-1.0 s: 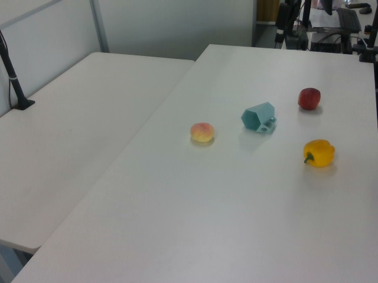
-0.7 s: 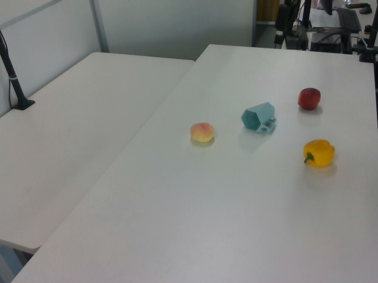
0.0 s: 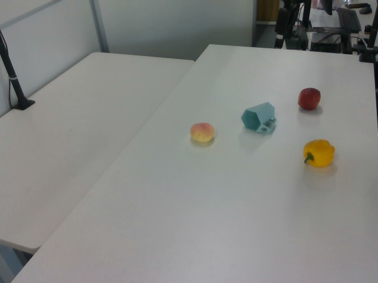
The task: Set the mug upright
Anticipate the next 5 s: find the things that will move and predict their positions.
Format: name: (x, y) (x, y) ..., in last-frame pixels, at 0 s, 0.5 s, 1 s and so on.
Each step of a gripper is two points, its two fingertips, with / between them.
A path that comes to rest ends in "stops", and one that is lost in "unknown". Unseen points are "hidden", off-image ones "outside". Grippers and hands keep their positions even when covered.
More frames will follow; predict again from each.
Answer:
teal hexagonal mug: (259, 117) (259, 117) (259, 117) (259, 117) (259, 117) (259, 117) (259, 117) (260, 117) (261, 111) (259, 89) (261, 75)
gripper: (286, 39)/(278, 47) (286, 39)/(278, 47) (281, 41)/(271, 49) (264, 52)/(250, 66) (253, 83)/(238, 102) (253, 97)/(239, 117) (258, 103)/(246, 124) (267, 100)/(257, 119) (265, 101)/(263, 107) (261, 89)/(260, 91) (262, 63)/(261, 64)

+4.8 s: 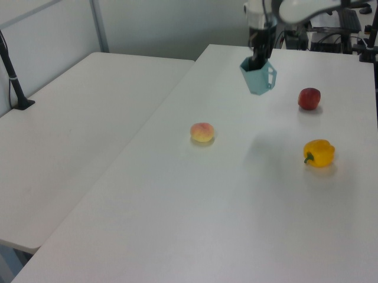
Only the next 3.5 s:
teal hexagonal mug: (258, 75) (266, 74) (267, 87) (259, 111) (255, 124) (256, 127) stops
gripper: (261, 74)/(260, 75) (267, 67)/(266, 68) (265, 86)/(265, 87) (255, 114)/(255, 115) (251, 125)/(251, 128) (250, 97)/(248, 107) (275, 52)/(268, 59) (286, 48)/(279, 56)

